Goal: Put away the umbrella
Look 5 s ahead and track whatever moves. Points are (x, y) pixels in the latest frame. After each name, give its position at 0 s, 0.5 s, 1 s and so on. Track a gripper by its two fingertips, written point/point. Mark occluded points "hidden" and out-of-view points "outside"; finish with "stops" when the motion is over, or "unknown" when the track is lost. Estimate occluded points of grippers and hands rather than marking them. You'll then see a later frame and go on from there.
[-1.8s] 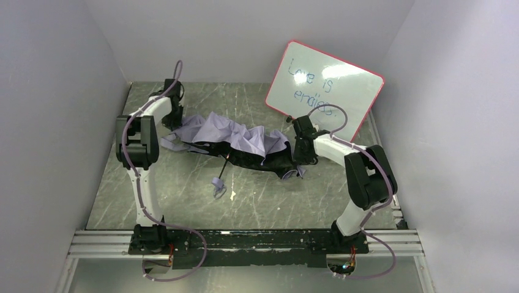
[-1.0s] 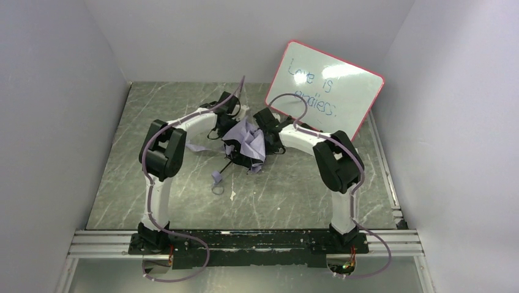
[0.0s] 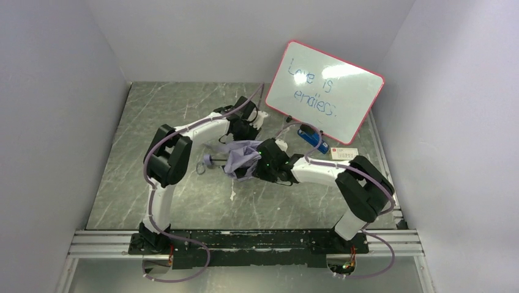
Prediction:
robot's left gripper: (252, 151)/(252, 151) (221, 117)/(223, 117) (190, 142)/(190, 142) (195, 158)/(195, 158) (221, 158)/(221, 158) (204, 143)/(204, 143) (195, 130)/(206, 132) (216, 130)/(228, 134) (219, 140)/(231, 145) (202, 130)/(218, 135) (199, 134)/(217, 140)
robot's right gripper: (253, 174)/(260, 176) (273, 160)/(282, 163) (292, 152)/(298, 153) (277, 153)/(279, 153) (260, 159)/(261, 159) (273, 152)/(276, 152) (276, 151)/(282, 151) (267, 141)/(278, 142) (263, 131)/(277, 131) (256, 132)/(272, 124) (250, 142)/(264, 128)

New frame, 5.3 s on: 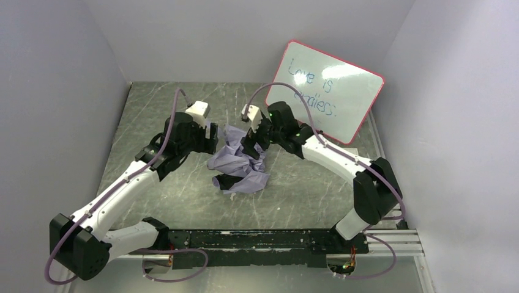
robot's left gripper: (196, 133)/(216, 139) (178, 112)/(202, 108) (185, 99)/(199, 87) (193, 88)/(204, 80) (190, 87)/(204, 81) (195, 78)/(210, 73) (196, 76)/(211, 71) (200, 85)/(214, 80) (210, 80)/(222, 75) (168, 59)/(196, 63) (178, 74)/(203, 81)
robot's right gripper: (243, 150)/(253, 131) (252, 112)/(275, 104) (236, 120)/(253, 128) (188, 119)/(206, 127) (185, 123)/(197, 132) (186, 121)/(196, 131) (187, 114)/(196, 125) (187, 118)/(198, 126) (192, 120)/(206, 128) (231, 103)/(253, 109) (247, 132)/(269, 123)

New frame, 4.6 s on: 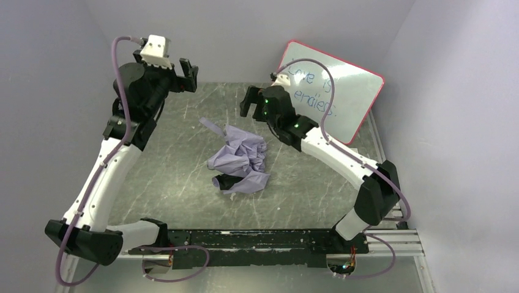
lavender and black folding umbrella: (240, 162) (240, 162) (240, 162) (242, 165) (243, 169) (244, 169) (244, 171) (244, 172) (243, 172) (242, 173) (240, 176)
robot's left gripper: (168, 61)/(196, 67) (184, 80)/(208, 90) (192, 92)/(213, 103) (203, 106)/(219, 119) (214, 121)/(225, 136) (219, 127)/(227, 144) (222, 133)/(226, 151) (227, 144)/(230, 162) (233, 157)/(237, 174) (237, 162)/(238, 179) (235, 172)/(236, 180)
robot's right gripper: (241, 104)/(264, 108) (246, 139)/(265, 126) (240, 150)/(250, 135) (247, 180)/(253, 164) (249, 180)/(252, 163) (248, 184)/(250, 175) (247, 191)/(247, 185) (247, 193)/(247, 186) (247, 193)/(247, 187) (246, 195)/(247, 188) (241, 197)/(246, 181)

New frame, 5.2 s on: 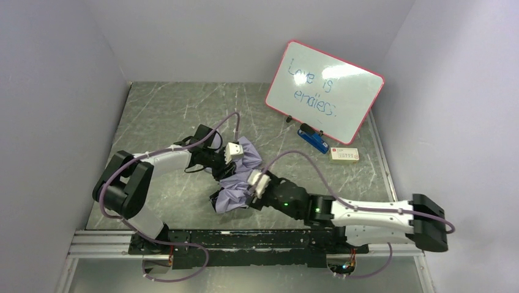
robot's right gripper: (244, 191)/(254, 175) (264, 154)/(273, 153) (248, 159)/(252, 161) (242, 161)/(245, 164) (239, 159)/(243, 162) (243, 165)/(243, 165) (255, 180)/(255, 180) (261, 176)/(267, 175) (274, 158)/(286, 159) (260, 163)/(274, 155) (250, 169)/(251, 150)

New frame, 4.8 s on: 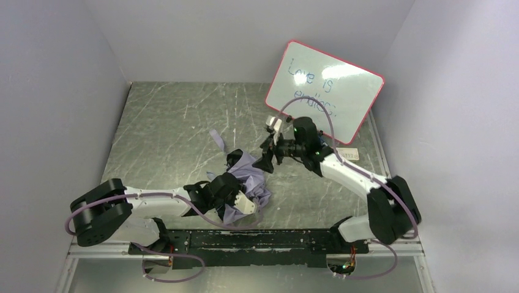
robot's left gripper: (234, 179)/(233, 184) (233, 179)/(232, 185) (233, 175)/(230, 188) (217, 158)/(219, 179) (179, 151)/(192, 169) (180, 139)/(195, 153) (193, 134)/(204, 146) (196, 140)/(206, 152) (197, 141)/(207, 153) (203, 147)/(213, 160) (214, 151)/(222, 168)
robot's right gripper: (252, 164)/(259, 147) (251, 182)/(250, 164) (249, 193)/(249, 175) (250, 184)/(250, 178) (250, 182)/(250, 178) (250, 174)/(250, 172) (252, 174)/(252, 171) (245, 194)/(247, 174) (245, 197)/(247, 175) (246, 188)/(247, 181) (250, 184)/(251, 177)

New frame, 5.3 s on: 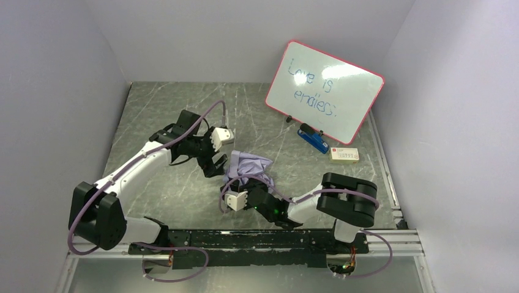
robot's left gripper: (217, 154)/(224, 172) (223, 159)/(229, 176) (232, 166)/(236, 183) (230, 163)/(235, 181) (216, 138)/(226, 154) (225, 134)/(235, 145) (230, 143)/(237, 151) (235, 153)/(235, 153) (226, 150)/(229, 154) (225, 152)/(231, 164) (230, 161)/(231, 164)

